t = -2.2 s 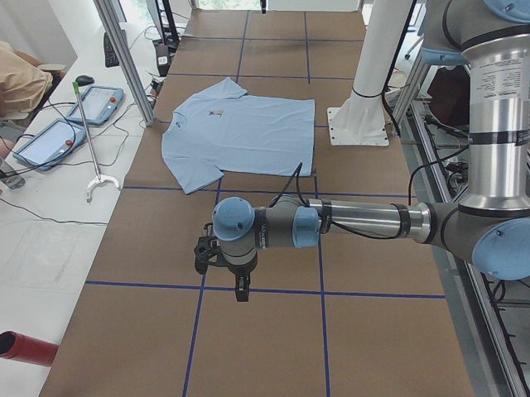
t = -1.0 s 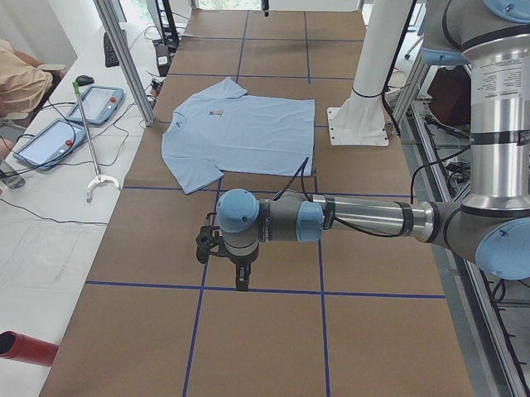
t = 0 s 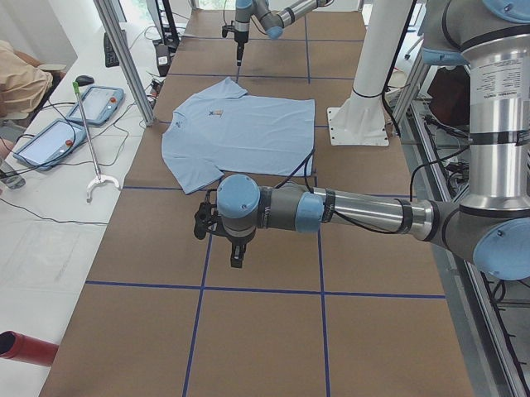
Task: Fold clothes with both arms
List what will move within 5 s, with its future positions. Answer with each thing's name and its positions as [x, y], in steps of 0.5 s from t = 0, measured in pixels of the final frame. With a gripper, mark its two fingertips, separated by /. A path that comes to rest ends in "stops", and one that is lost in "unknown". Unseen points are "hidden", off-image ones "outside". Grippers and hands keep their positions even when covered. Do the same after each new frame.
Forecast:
robot's left gripper: [239, 259]/[244, 229] [236, 257]/[243, 228] [236, 258]/[243, 229] [237, 258]/[243, 229] [236, 256]/[243, 226] [232, 251]/[240, 222] [219, 221]/[228, 196] [205, 200]/[210, 178] [191, 196]/[196, 178] [186, 196]/[189, 182] [186, 196]/[188, 185]
robot's right gripper: [240, 66]/[241, 59] [229, 81]/[232, 75] [229, 81]/[230, 78] [225, 82]/[225, 82] [219, 97]/[219, 97] [216, 109]/[216, 109] [221, 110]/[225, 106] [245, 91]/[249, 89] [261, 79]/[264, 77] stops

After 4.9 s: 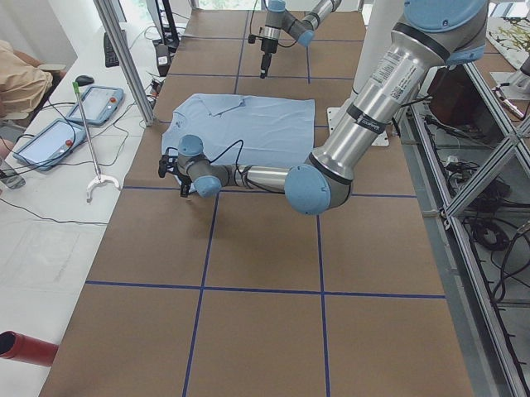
robot's left gripper: [185, 196]/[188, 184] [188, 195]/[190, 186] [189, 193]/[191, 187] [190, 175]/[191, 175] [203, 150]/[203, 150] [201, 142]/[201, 142] [204, 140]/[204, 130] [234, 135]/[233, 121] [251, 132]/[250, 117] stops
robot's right gripper: [263, 79]/[265, 77] [263, 79]/[265, 77] [263, 79]/[265, 77] [263, 79]/[265, 77] [262, 79]/[265, 77] [262, 79]/[265, 77] [262, 79]/[265, 77] [271, 91]/[276, 88] [300, 103]/[306, 97] [313, 105]/[319, 98] [314, 104]/[317, 100]

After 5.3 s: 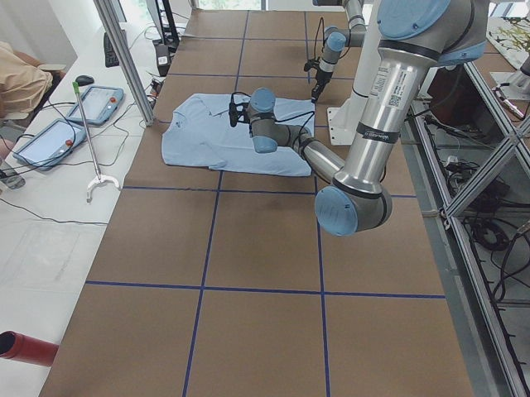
robot's left gripper: [251, 133]/[250, 118] [251, 134]/[250, 119] [255, 135]/[253, 120] [278, 149]/[275, 134] [300, 158]/[296, 145] [313, 163]/[308, 151] [317, 167]/[313, 155] [319, 169]/[315, 160] [319, 170]/[317, 165] [320, 165]/[320, 165] [326, 155]/[326, 155]
robot's right gripper: [313, 103]/[315, 101] [312, 102]/[314, 101] [313, 101]/[313, 101] [313, 97]/[313, 97] [313, 91]/[313, 91] stops

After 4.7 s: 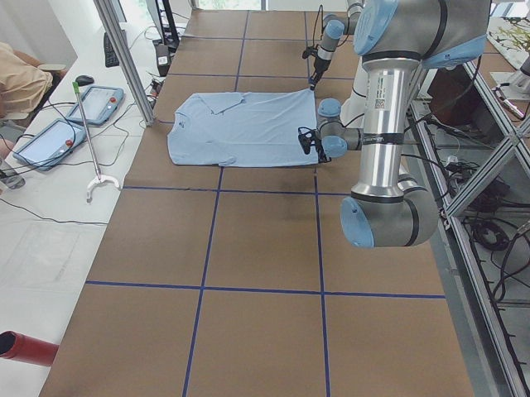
light blue t-shirt: [243, 130] [243, 130] [243, 130] [241, 130] [231, 131] [226, 131] [224, 131] stops
robot's left gripper: [320, 161]/[320, 161] [334, 150]/[334, 150] [329, 138]/[329, 137] [281, 139]/[281, 139] [238, 150]/[238, 150] [213, 157]/[213, 157] [205, 161]/[205, 161] [204, 164]/[204, 164] [203, 165]/[203, 165] [203, 165]/[202, 162] [206, 154]/[205, 150]
robot's right gripper: [312, 90]/[312, 90] [316, 84]/[316, 84] [308, 78]/[308, 78] [274, 78]/[274, 78] [241, 84]/[241, 83] [221, 87]/[221, 87] [211, 91]/[211, 90] [208, 90]/[208, 90] [206, 90]/[206, 90] [204, 91]/[206, 89] [212, 88]/[216, 85]

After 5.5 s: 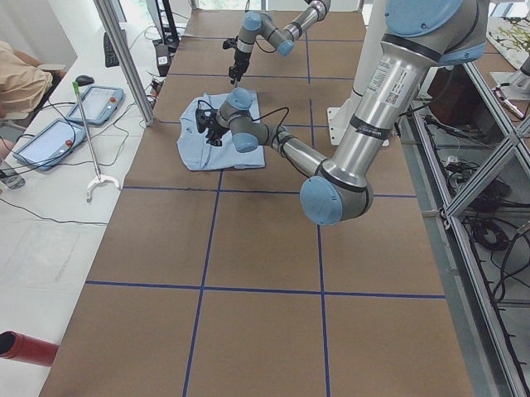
light blue t-shirt: [221, 132] [221, 132] [221, 132] [221, 132] [221, 132] [236, 126] [257, 116] [287, 111] [292, 110] stops
robot's left gripper: [209, 143]/[208, 138] [209, 140]/[208, 135] [209, 141]/[209, 136] [209, 141]/[209, 136] [209, 141]/[208, 137] [209, 140]/[208, 135] [219, 136]/[218, 131] [242, 129]/[241, 123] [266, 137]/[262, 131] [286, 147]/[282, 142] [293, 149]/[289, 143]
robot's right gripper: [234, 84]/[239, 82] [246, 88]/[252, 85] [250, 92]/[256, 88] [252, 95]/[258, 91] [254, 95]/[256, 93] [262, 89]/[262, 89] [309, 85]/[309, 84] [346, 87]/[347, 86] [331, 88]/[336, 82] [301, 84]/[310, 79] [291, 87]/[300, 82]

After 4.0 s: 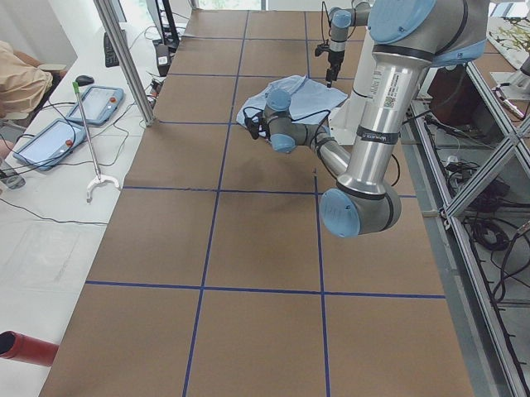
light blue t-shirt: [292, 110] [292, 110] [292, 110] [292, 110] [292, 110] [292, 110] [289, 111] [281, 113] [266, 116] [255, 118] [250, 119]
robot's left gripper: [267, 138]/[263, 132] [287, 148]/[283, 142] [293, 150]/[289, 144] [293, 151]/[289, 145] [293, 153]/[289, 147] [289, 151]/[288, 150] [280, 147]/[280, 147] [252, 137]/[252, 137] [214, 137]/[214, 137] [197, 137]/[197, 137] [201, 135]/[199, 127]
robot's right gripper: [329, 88]/[334, 82] [301, 84]/[309, 79] [291, 87]/[300, 82] [290, 87]/[299, 82] [290, 87]/[299, 82] [290, 87]/[299, 82] [290, 87]/[299, 82] [290, 87]/[299, 82] [289, 86]/[298, 82] [287, 86]/[297, 82] [284, 92]/[293, 88]

